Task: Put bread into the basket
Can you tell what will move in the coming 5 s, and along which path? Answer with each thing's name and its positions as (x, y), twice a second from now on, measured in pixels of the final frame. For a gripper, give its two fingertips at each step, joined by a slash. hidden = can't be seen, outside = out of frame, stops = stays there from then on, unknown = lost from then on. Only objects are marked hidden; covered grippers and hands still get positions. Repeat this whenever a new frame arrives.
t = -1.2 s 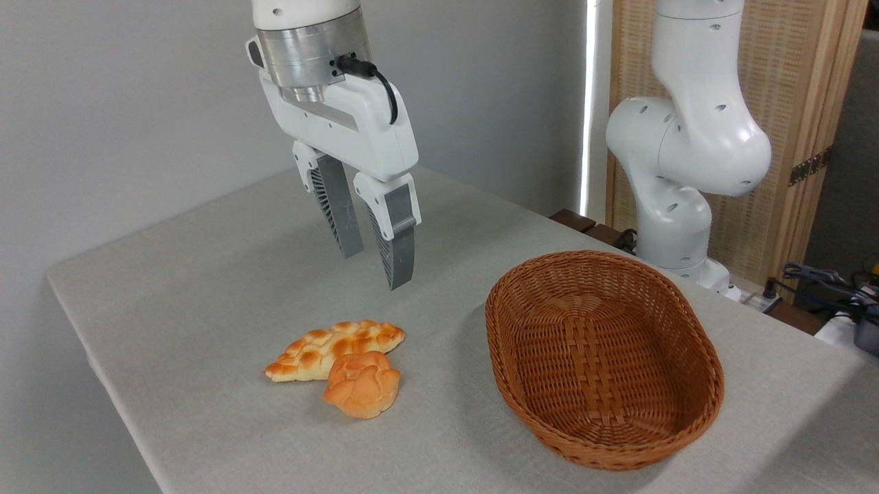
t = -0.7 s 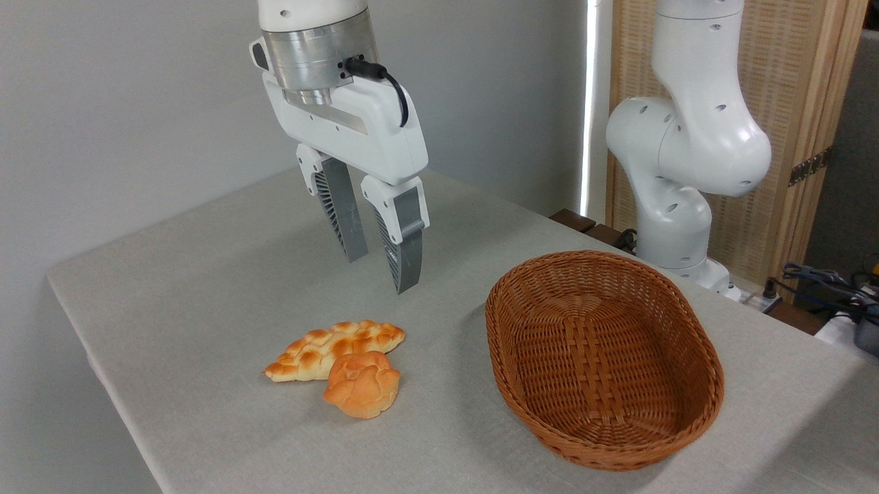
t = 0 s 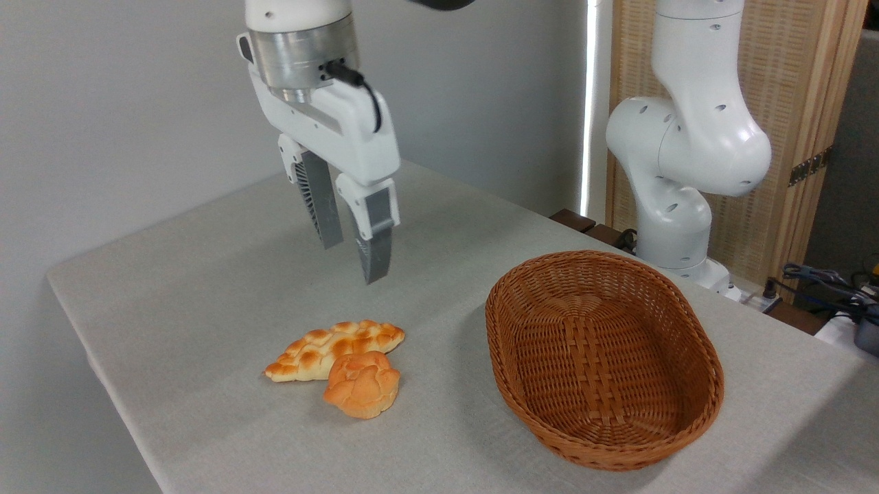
round orange bread bun: (363, 384) (363, 384) (365, 384) (364, 386) (364, 387) (366, 387) (353, 386) (396, 353) (516, 337) (610, 369) (602, 389)
white gripper with grey fingers: (334, 244)/(376, 279) (328, 302)/(364, 339) (345, 352)/(376, 383) (346, 364)/(376, 394) (345, 366)/(376, 398) (354, 369)/(380, 395) (346, 370)/(363, 386) (391, 336)/(402, 349) (513, 321)/(521, 333) (607, 355)/(614, 369) (599, 377)/(606, 392)

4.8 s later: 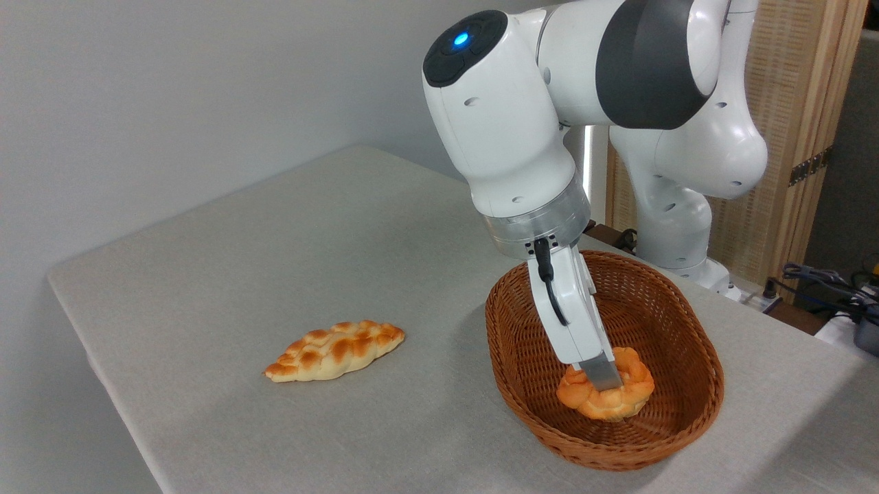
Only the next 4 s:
white gripper with grey fingers: (603, 372)/(608, 387) (599, 376)/(607, 404) (571, 355)/(585, 406) (497, 321)/(519, 377) (375, 254)/(422, 295) (346, 248)/(393, 283) stops

